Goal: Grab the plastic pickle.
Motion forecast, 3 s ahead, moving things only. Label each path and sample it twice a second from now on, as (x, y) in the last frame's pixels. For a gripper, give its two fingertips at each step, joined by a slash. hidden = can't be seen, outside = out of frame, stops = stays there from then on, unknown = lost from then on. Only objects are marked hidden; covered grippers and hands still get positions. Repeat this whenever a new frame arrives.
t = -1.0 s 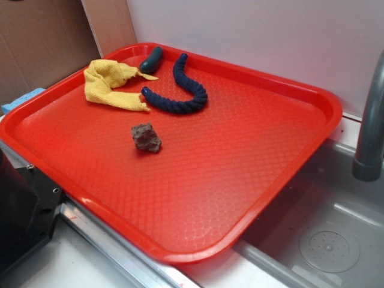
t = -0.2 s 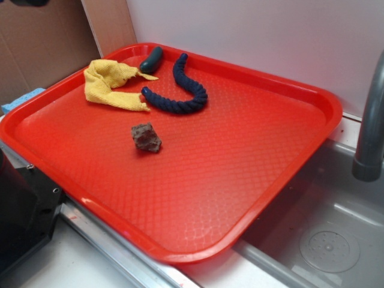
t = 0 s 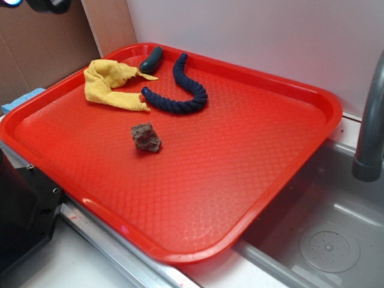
green plastic pickle: (152, 61) (152, 61) (152, 61) (151, 61) (146, 57) (135, 48) (137, 29)
robot's right gripper: (33, 19)/(68, 22) (74, 33)/(116, 34) (114, 44)/(153, 45) (129, 57)/(165, 59) (134, 64)/(164, 66) (132, 58)/(154, 59) (138, 35)/(161, 39)

